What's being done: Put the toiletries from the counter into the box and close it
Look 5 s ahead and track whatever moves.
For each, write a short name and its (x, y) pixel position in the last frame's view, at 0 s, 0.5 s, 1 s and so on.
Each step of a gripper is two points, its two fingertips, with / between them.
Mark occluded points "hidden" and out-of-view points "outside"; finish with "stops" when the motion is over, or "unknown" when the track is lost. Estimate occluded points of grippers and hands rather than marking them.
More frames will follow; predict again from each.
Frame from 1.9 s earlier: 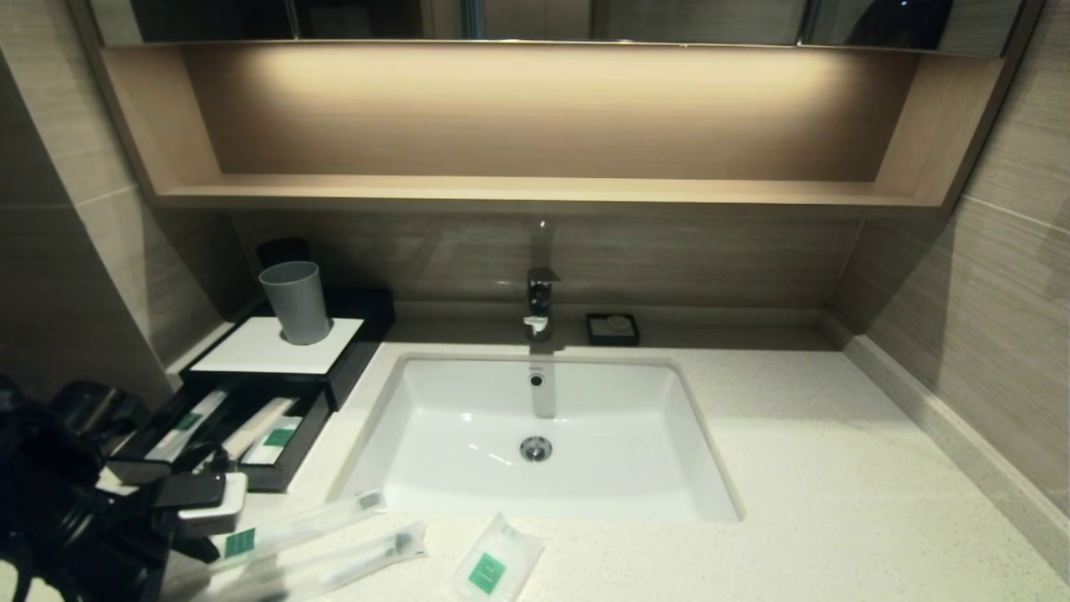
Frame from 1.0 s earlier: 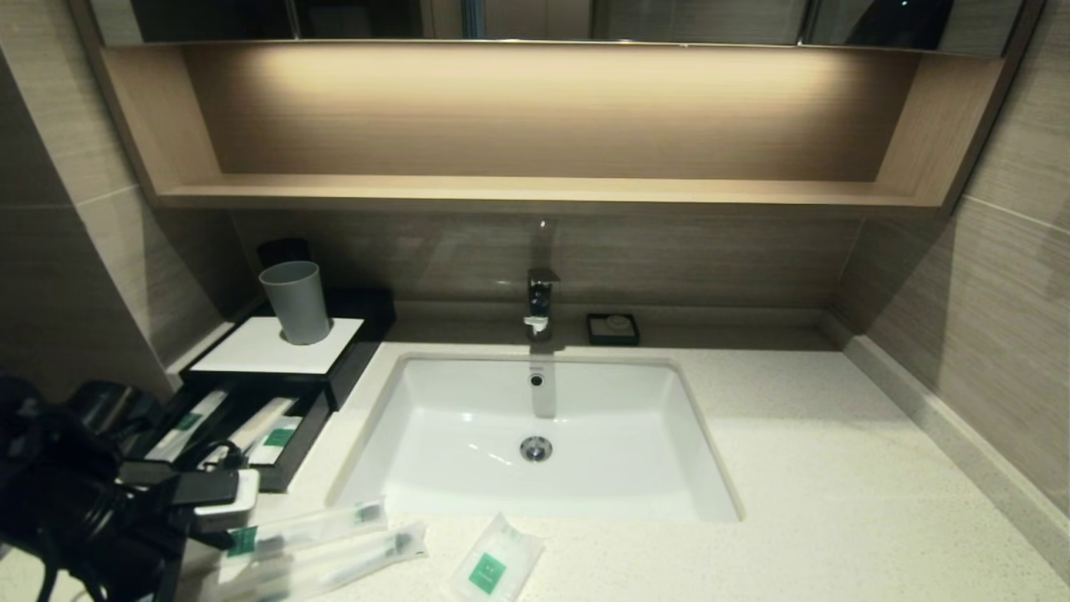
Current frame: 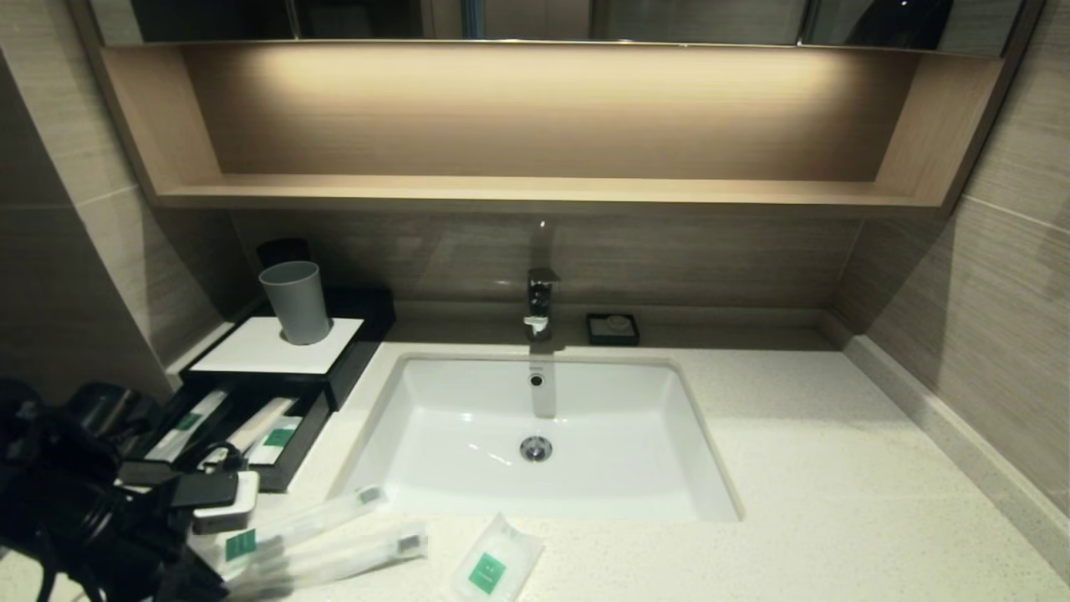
toothbrush in white wrapper: (313, 569) (307, 565) (302, 561) (295, 558) (277, 552) (248, 523) (212, 458) (134, 446) (75, 470) (86, 436) (132, 405)
robot's left gripper: (220, 594)/(218, 600) (220, 593)/(220, 596) (218, 579)/(218, 582) (191, 580)/(191, 582) (163, 568)/(163, 570) (125, 551)/(125, 553) (111, 496)/(112, 497) (84, 468)/(85, 468) (69, 444)/(71, 443) (89, 400)/(90, 399) (136, 366)/(136, 366)

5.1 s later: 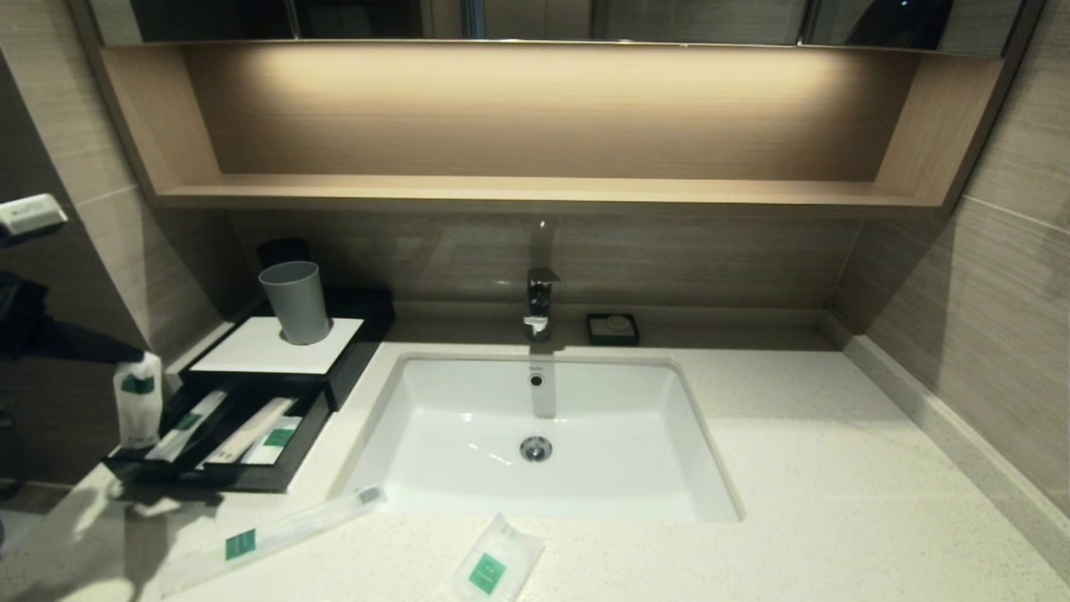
toothbrush in white wrapper: (139, 401) (176, 390) (197, 387) (200, 386) (184, 389) (168, 393) (149, 395) (130, 399) (107, 414) (103, 420) (117, 411)
robot's left gripper: (141, 363)/(142, 363) (181, 352)/(181, 352) (203, 352)/(204, 352) (204, 355)/(205, 355) (177, 360)/(178, 360) (156, 361)/(157, 361) (124, 364)/(125, 364) (94, 371)/(95, 371) (72, 391)/(73, 391) (61, 406)/(62, 406) (97, 383)/(98, 383)

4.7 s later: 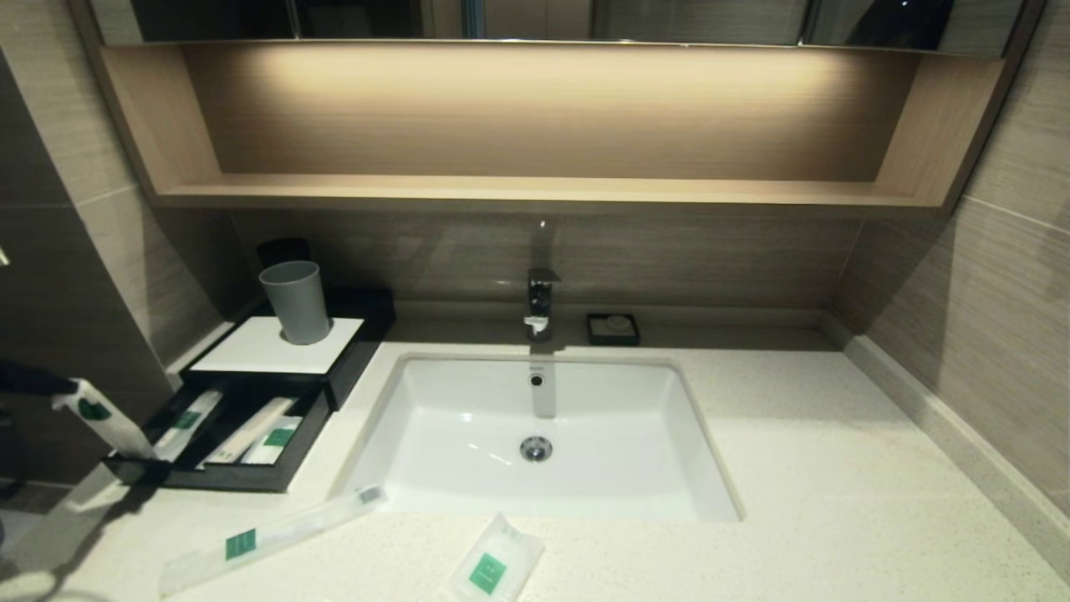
toothbrush in white wrapper: (107, 420) (126, 403) (145, 386) (167, 373) (189, 361) (207, 364) (209, 367) (202, 368) (191, 374) (182, 390) (180, 404)
robot's left gripper: (75, 395)/(76, 395) (107, 374)/(107, 374) (128, 351)/(129, 351) (151, 337)/(152, 337) (179, 328)/(180, 328) (200, 329)/(200, 329) (199, 338)/(199, 338) (191, 343)/(191, 343) (172, 354)/(172, 354) (156, 392)/(157, 392) (145, 424)/(146, 424)

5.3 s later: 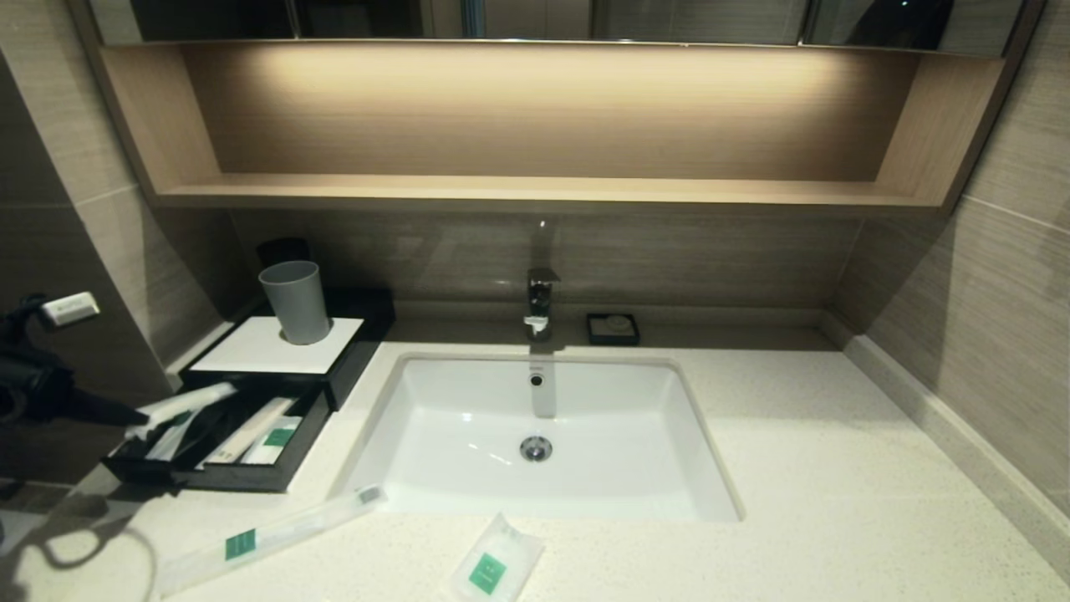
toothbrush in white wrapper: (181, 406) (183, 409) (185, 413) (190, 413) (194, 413) (195, 415) (199, 418) (203, 421) stops
robot's left gripper: (146, 426)/(147, 426) (144, 442)/(144, 442) (148, 442)/(149, 441) (162, 440)/(164, 440) (170, 438)/(171, 438) (172, 437)/(173, 436) (173, 437)/(179, 436) (159, 437)/(193, 434) (164, 410)/(210, 405) (170, 374)/(207, 372) (220, 368)/(221, 368)

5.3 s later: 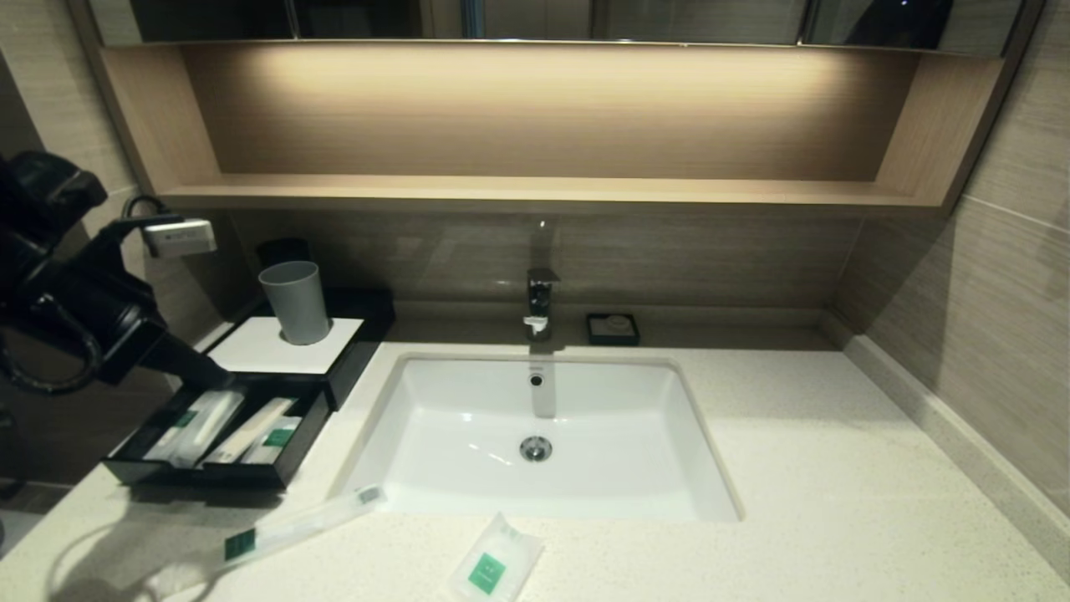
robot's left gripper: (226, 382)/(226, 383) (244, 429)/(244, 430) (252, 477)/(252, 478) (250, 504)/(250, 506) (225, 525)/(225, 527) (212, 531)/(212, 533) (201, 540)/(201, 542) (201, 553)/(201, 556) (202, 556)/(202, 559) (202, 567)/(201, 569) (200, 577)/(199, 579)

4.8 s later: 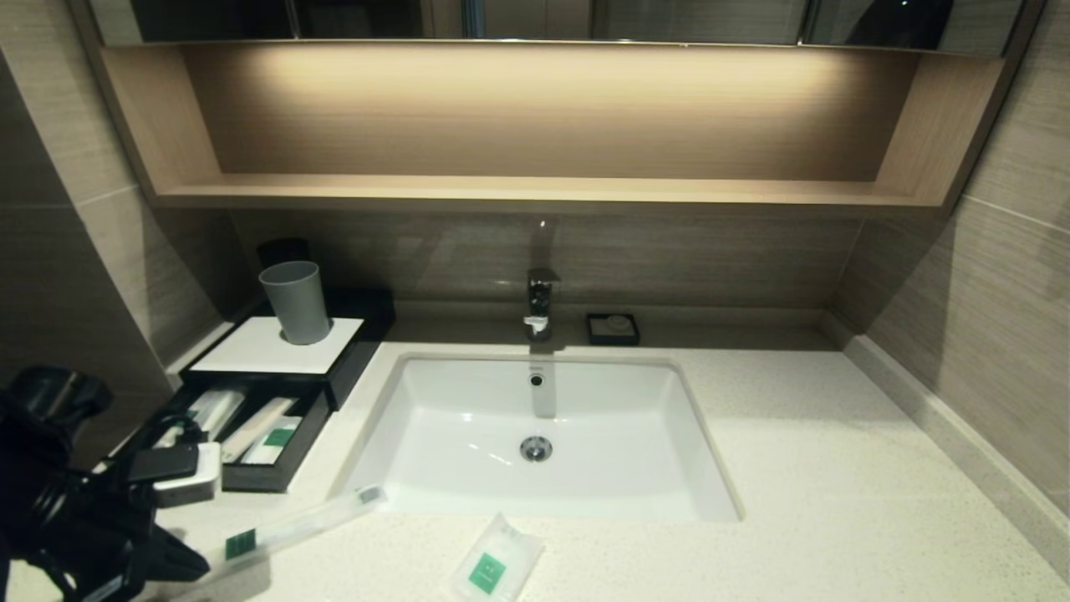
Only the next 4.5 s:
robot's left gripper: (200, 573)/(200, 576) (201, 560)/(197, 594) (206, 544)/outside (215, 535)/outside (218, 532)/outside (220, 534)/outside (223, 528)/outside (224, 527)/outside (223, 542)/(221, 591) (223, 565)/(222, 568)

